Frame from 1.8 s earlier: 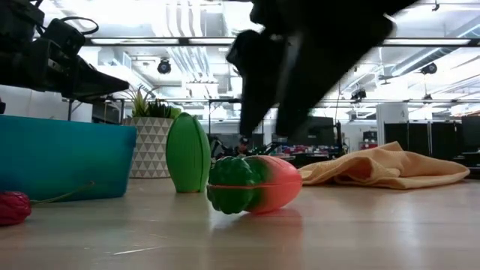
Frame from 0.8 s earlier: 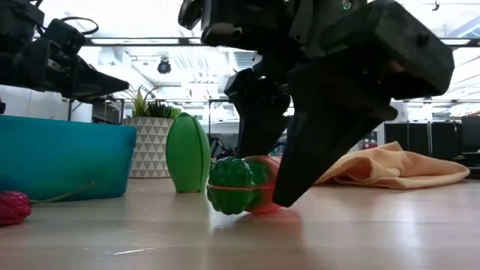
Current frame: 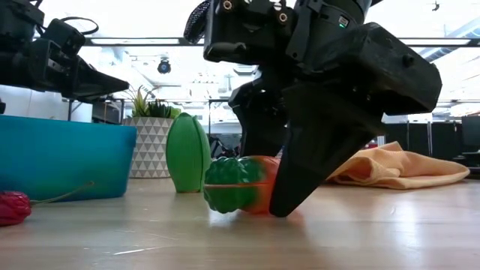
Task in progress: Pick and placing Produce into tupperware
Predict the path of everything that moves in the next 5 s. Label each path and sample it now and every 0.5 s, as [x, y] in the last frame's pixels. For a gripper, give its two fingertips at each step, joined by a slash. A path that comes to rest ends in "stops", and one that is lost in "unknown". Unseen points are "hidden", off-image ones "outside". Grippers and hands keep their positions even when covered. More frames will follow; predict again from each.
toy carrot with green top: [253, 184] [257, 184] [247, 172] [238, 159] [228, 147] [161, 79] [89, 22] [54, 14] [41, 51] [29, 89] [25, 100]
right gripper: [278, 214]/[247, 191] [272, 214]/[253, 197] [258, 200]/[245, 183] [243, 185]/[236, 170] [228, 171]/[227, 156] [151, 97]/[164, 92] [63, 16]/[85, 22] [31, 2]/[54, 9] [18, 50]/[40, 53] [4, 98]/[25, 96] [1, 111]/[23, 109]

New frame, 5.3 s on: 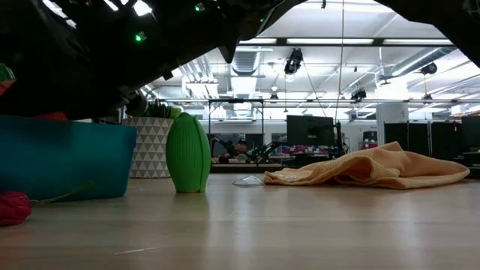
green toy corn husk: [188, 153] [188, 153] [188, 153] [188, 153] [188, 153] [188, 153] [188, 153] [188, 153] [188, 153] [191, 153] [200, 153]
right gripper: [1, 111]/[23, 109] [0, 110]/[28, 111] [0, 99]/[29, 102] [0, 73]/[19, 76] [0, 64]/[15, 69] [0, 53]/[15, 59] [1, 23]/[21, 31] [31, 75]/[23, 68] [54, 141]/[35, 123] [61, 191]/[62, 175] [74, 210]/[69, 196]

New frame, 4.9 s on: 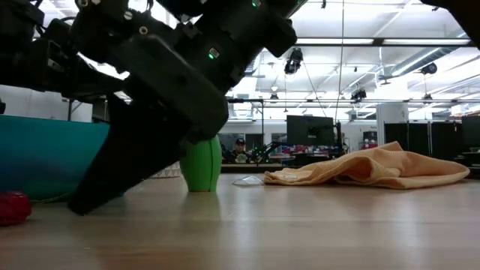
red pepper with long stem: [17, 207] [17, 207] [17, 207] [14, 202] hidden hidden hidden hidden hidden hidden [152, 2]
right gripper: [76, 212]/[71, 197] [68, 202]/[64, 195] [73, 205]/[65, 198] [75, 204]/[68, 199] outside outside outside outside outside outside [175, 18]/[173, 13]

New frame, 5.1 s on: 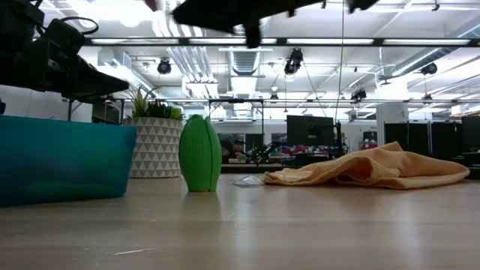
red pepper with long stem: [152, 2] [94, 61] [36, 119] [38, 127] [38, 127] [42, 156] [44, 174] stops
right gripper: [175, 18]/[173, 13] [125, 66]/[121, 61] [74, 114]/[69, 110] [76, 120]/[71, 116] [77, 121]/[70, 116] outside outside outside [293, 30]/[298, 24] [265, 86]/[267, 70] [257, 112]/[251, 96]

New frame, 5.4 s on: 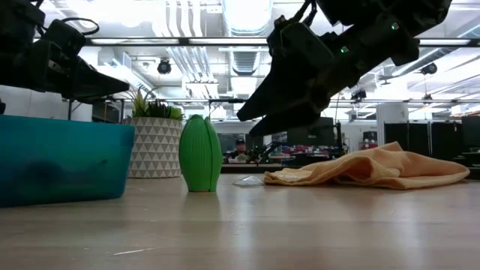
green toy corn husk: [200, 153] [200, 153] [200, 153] [200, 153] [201, 153] [203, 153] [198, 146] [175, 116] [133, 58] [87, 44] [48, 68]
right gripper: [251, 133]/[239, 116] [214, 173]/[217, 152] [191, 172]/[207, 157] [177, 164]/[201, 154] [175, 160]/[197, 153] [177, 159]/[196, 153] [173, 151]/[190, 146] [150, 117]/[168, 116] [103, 51]/[127, 57] [55, 31]/[81, 41] [14, 59]/[43, 67]

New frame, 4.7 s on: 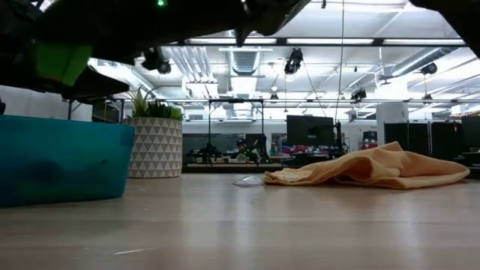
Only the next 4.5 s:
green toy corn husk: [64, 47] [38, 82] [48, 94] [48, 96] hidden hidden hidden hidden hidden hidden
right gripper: [31, 33]/[58, 43] [3, 76]/[33, 83] [13, 91]/[42, 95] [13, 93]/[45, 98] [10, 93]/[48, 101] outside outside outside outside [317, 35]/[322, 24]

